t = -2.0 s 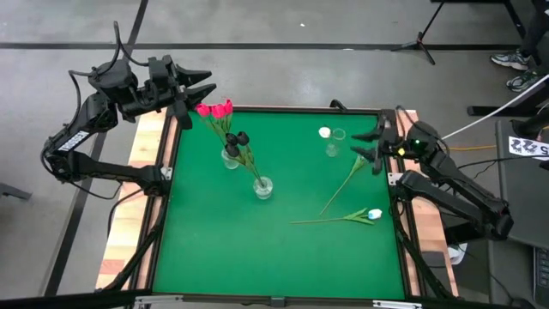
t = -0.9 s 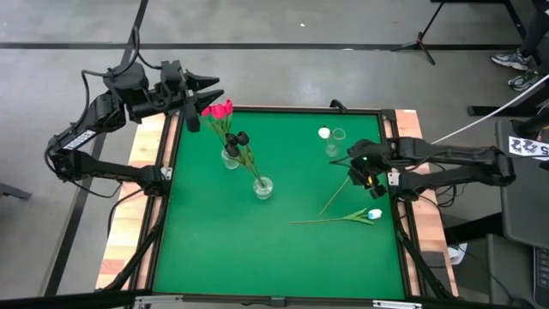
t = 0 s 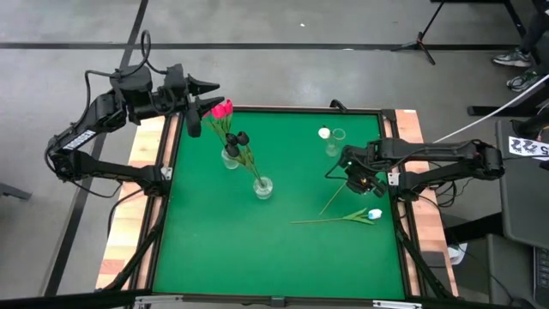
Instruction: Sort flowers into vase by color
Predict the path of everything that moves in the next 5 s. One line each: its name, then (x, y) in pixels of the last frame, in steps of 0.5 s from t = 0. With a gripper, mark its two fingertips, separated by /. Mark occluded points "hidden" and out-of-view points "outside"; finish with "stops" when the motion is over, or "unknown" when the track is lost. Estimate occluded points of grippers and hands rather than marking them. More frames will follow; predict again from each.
white tulip: (347, 179) (347, 179) (347, 179) (347, 179) (347, 179) (347, 179) (347, 179) (347, 179) (350, 178) (348, 176) (352, 159)
robot's left gripper: (219, 87)/(224, 98) (219, 87)/(223, 98) (219, 89)/(223, 100) (219, 89)/(223, 100) (219, 93)/(223, 103) (218, 96)/(222, 108) stops
robot's right gripper: (357, 188)/(349, 181) (354, 187)/(346, 181) (357, 185)/(355, 183) (349, 179)/(349, 179) (350, 183)/(350, 183) (350, 193)/(343, 184) (353, 195)/(343, 186) (350, 189)/(341, 181) (348, 188)/(344, 184) (344, 184)/(344, 184) (345, 168)/(345, 168)

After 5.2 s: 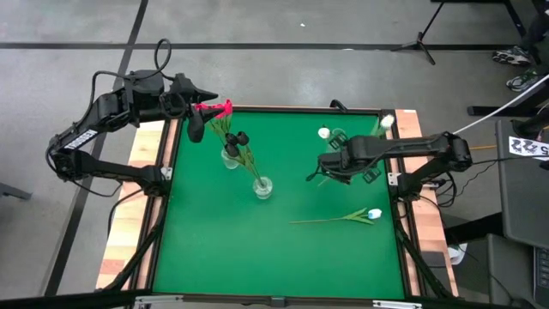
white tulip: (357, 149) (356, 122) (356, 106) (357, 108) (357, 110) (354, 117) (348, 126) (344, 127) stops
white tulip: (329, 139) (329, 136) (331, 133) (334, 130) stops
robot's right gripper: (352, 156)/(352, 156) (347, 126)/(347, 126) (356, 106)/(356, 106) (361, 103)/(361, 103) (360, 106)/(360, 106) (359, 114)/(355, 113) (357, 122)/(348, 118) (346, 141)/(339, 133) (341, 175)/(335, 166) (336, 199)/(330, 189) (334, 215)/(329, 205)

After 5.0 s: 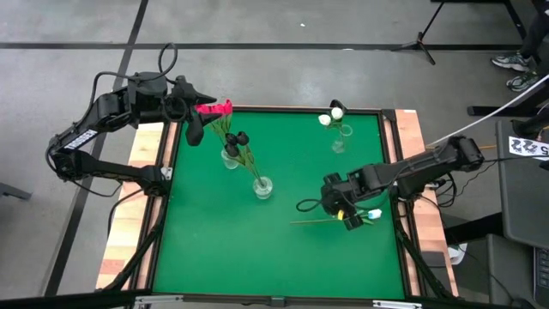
white tulip: (342, 218) (342, 218) (342, 218) (342, 218) (344, 220) (333, 213) (343, 163) (349, 130) (360, 106) (373, 98) (377, 96)
robot's right gripper: (334, 215)/(329, 205) (340, 229)/(337, 219) (340, 226)/(338, 216) (341, 227)/(340, 218) (342, 221)/(342, 220) (329, 216)/(329, 216) (342, 166)/(342, 166) (346, 135)/(346, 135) (358, 107)/(358, 107) (374, 100)/(374, 100) (382, 93)/(382, 93)

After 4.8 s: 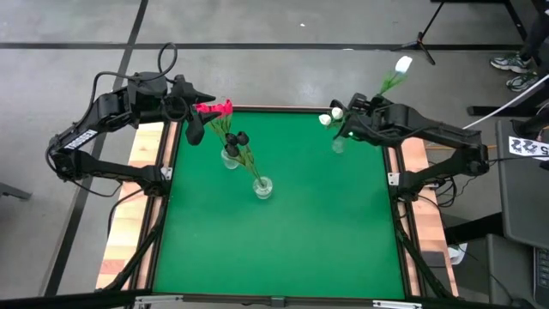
white tulip: (377, 96) (375, 95) (370, 98) (367, 100) (365, 104) (362, 109) (365, 105) (369, 103) (367, 106) (363, 110) (359, 114)
robot's right gripper: (378, 97)/(378, 97) (380, 94)/(380, 94) (372, 93)/(372, 93) (367, 98)/(367, 98) (364, 100)/(364, 100) (364, 108)/(364, 108) (366, 102)/(366, 102) (372, 98)/(372, 98) (370, 104)/(370, 104) (365, 109)/(365, 109) (361, 112)/(361, 112)

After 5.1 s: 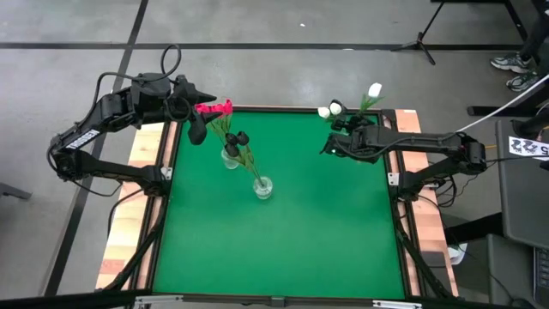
robot's left gripper: (216, 99)/(222, 113) (216, 99)/(222, 113) (216, 99)/(222, 113) (216, 99)/(222, 111) (220, 110)/(218, 126) (178, 105)/(175, 124) (173, 114)/(171, 133) (176, 122)/(173, 139) (171, 125)/(168, 141) stops
robot's right gripper: (360, 115)/(358, 114) (360, 119)/(350, 116) (354, 112)/(345, 107) (331, 115)/(330, 102) (333, 132)/(330, 117) (366, 133)/(367, 117) (379, 135)/(383, 119) (381, 140)/(384, 124) (383, 144)/(386, 129) (395, 143)/(400, 127) (386, 147)/(390, 132)

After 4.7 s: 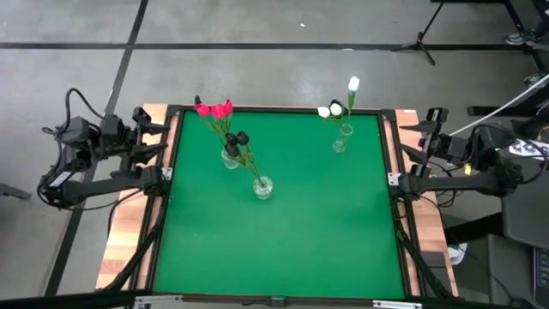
robot's left gripper: (171, 128)/(169, 144) (172, 133)/(170, 148) (181, 137)/(177, 150) (185, 141)/(182, 154) (196, 147)/(194, 159) (207, 157)/(203, 168) (214, 163)/(211, 173) (217, 165)/(215, 176) (217, 175)/(213, 186) (217, 170)/(215, 181) (217, 171)/(215, 181)
robot's right gripper: (394, 144)/(398, 129) (392, 145)/(396, 131) (383, 151)/(386, 138) (361, 156)/(365, 144) (353, 161)/(357, 149) (350, 163)/(353, 152) (349, 157)/(355, 146) (348, 158)/(353, 147) stops

